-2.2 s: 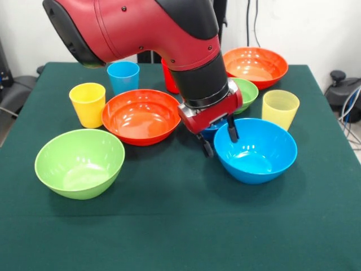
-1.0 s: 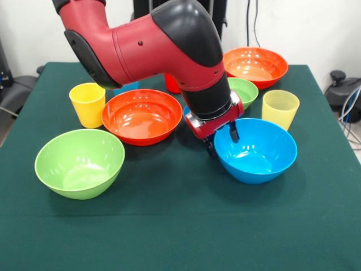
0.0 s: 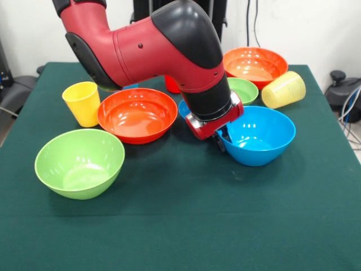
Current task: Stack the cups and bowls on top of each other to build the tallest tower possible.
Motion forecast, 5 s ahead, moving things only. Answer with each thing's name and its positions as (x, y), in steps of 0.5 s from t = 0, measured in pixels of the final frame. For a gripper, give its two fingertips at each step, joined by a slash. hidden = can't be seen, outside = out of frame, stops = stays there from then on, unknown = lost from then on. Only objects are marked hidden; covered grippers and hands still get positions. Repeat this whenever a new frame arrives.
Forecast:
large blue bowl: (256, 135) (254, 135) (245, 130) (229, 121) (228, 95) (237, 67) (229, 60) (213, 70) (207, 74) (216, 76) (221, 77)
robot gripper: (223, 151)/(231, 143) (222, 151)/(229, 143) (211, 146)/(219, 138) (190, 135)/(199, 127) (188, 112)/(198, 105) (199, 89)/(209, 81) (192, 81)/(202, 74) (177, 88)/(186, 81) (173, 92)/(182, 84) (182, 94)/(191, 86) (188, 95)/(196, 86)

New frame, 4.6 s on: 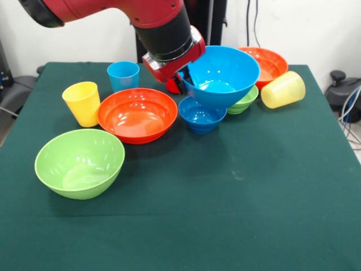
large blue bowl: (218, 77) (222, 77) (221, 78) (220, 78) (219, 79) (217, 80) (215, 80) (214, 81) (210, 85) stops
robot gripper: (184, 94)/(193, 86) (188, 95)/(197, 86) (187, 95)/(196, 87) (187, 96)/(195, 87) (186, 97)/(195, 88) (183, 97)/(192, 89) (182, 98)/(191, 89) (180, 99)/(190, 90) (177, 101)/(186, 93) stops

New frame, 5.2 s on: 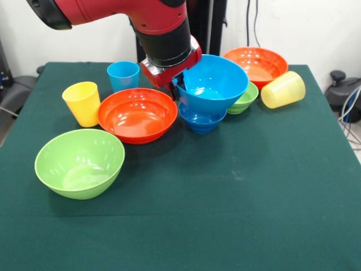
large blue bowl: (210, 85) (210, 84) (209, 84) (207, 92) (205, 99) stops
robot gripper: (177, 101)/(186, 93) (177, 100)/(186, 91) (176, 100)/(185, 92) (171, 103)/(188, 91) (168, 106)/(190, 91) (167, 106)/(189, 91) (167, 106)/(189, 91) (166, 106)/(188, 91) (149, 97)/(172, 83) (128, 87)/(152, 74) (112, 85)/(137, 72)

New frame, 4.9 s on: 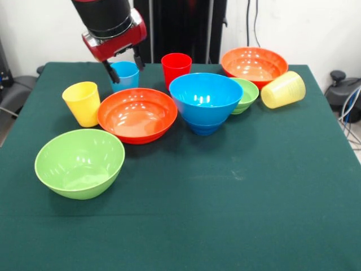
robot gripper: (117, 82)/(141, 69) (105, 88)/(131, 76) (100, 90)/(126, 78) (96, 96)/(123, 85) (94, 108)/(120, 97) (93, 114)/(119, 104) (120, 115)/(145, 102) (153, 119)/(177, 103) (170, 125)/(193, 108) (170, 127)/(189, 109) (170, 123)/(184, 105)

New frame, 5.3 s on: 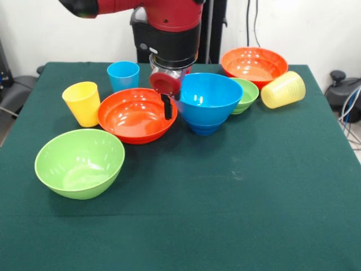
robot gripper: (168, 119)/(177, 100) (153, 117)/(156, 99) (145, 118)/(148, 100) (152, 128)/(153, 109) (149, 133)/(152, 113) (140, 130)/(143, 111) (139, 129)/(142, 111) (148, 136)/(148, 117) (156, 141)/(154, 123) (151, 141)/(150, 123) (143, 139)/(144, 121)

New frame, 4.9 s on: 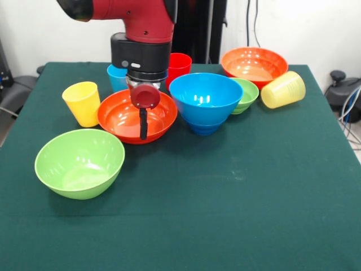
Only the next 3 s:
robot gripper: (143, 139)/(144, 121) (145, 140)/(144, 122) (152, 141)/(150, 125) (153, 140)/(151, 126) (155, 141)/(152, 127) (158, 141)/(156, 127) (161, 141)/(159, 128)

